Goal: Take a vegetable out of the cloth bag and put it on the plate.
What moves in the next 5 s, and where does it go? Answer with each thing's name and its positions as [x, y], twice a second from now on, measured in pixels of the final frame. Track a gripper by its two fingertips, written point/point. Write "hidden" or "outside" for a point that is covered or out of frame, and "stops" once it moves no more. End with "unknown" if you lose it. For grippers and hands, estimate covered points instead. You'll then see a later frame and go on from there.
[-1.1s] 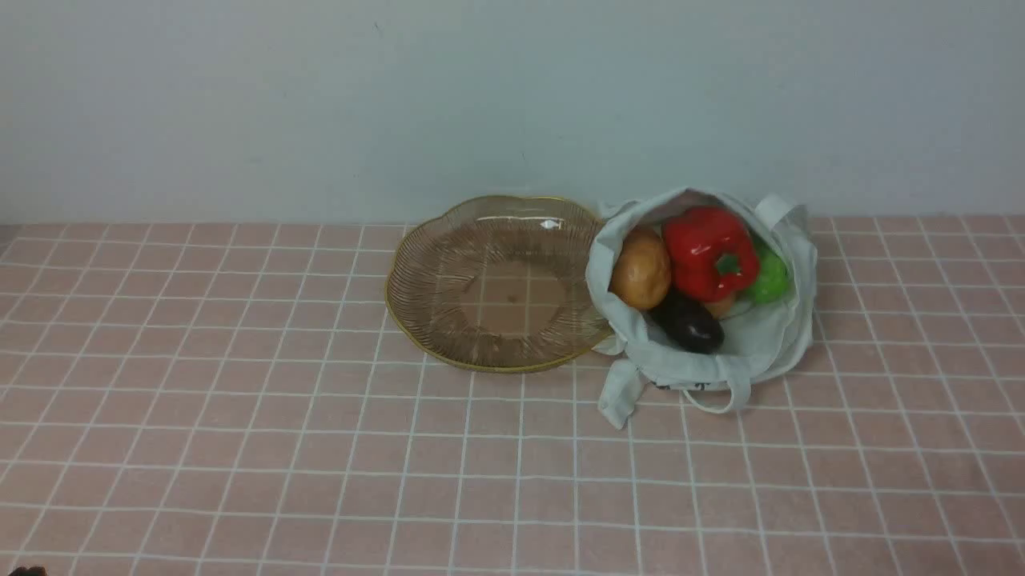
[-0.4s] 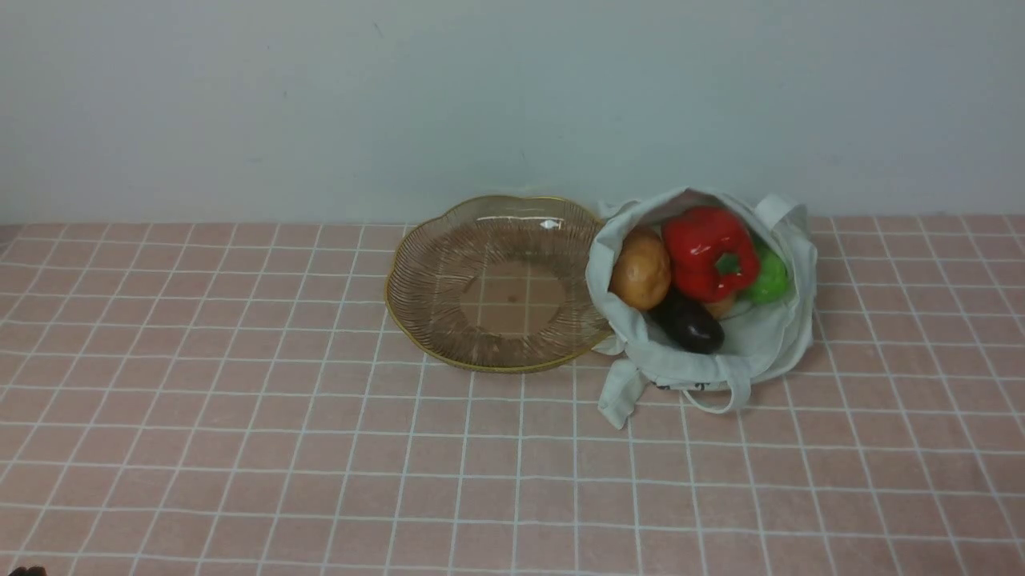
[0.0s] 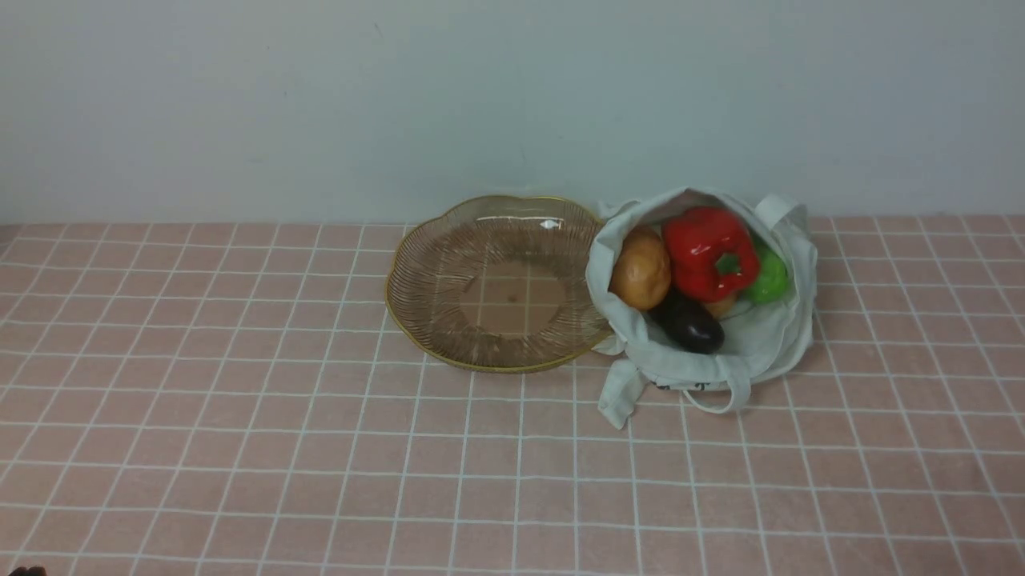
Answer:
red bell pepper: [711, 253] [711, 253] [711, 253] [711, 253] [711, 252] [709, 249] [708, 246] [656, 228] [570, 206] [508, 222] [468, 272]
robot's right gripper: outside outside outside outside [888, 331]/[892, 331] [738, 222]/[785, 213] [684, 256]/[757, 238] [687, 261]/[749, 244] [641, 181]/[713, 164] [464, 248]/[523, 223] [486, 145]/[556, 102]

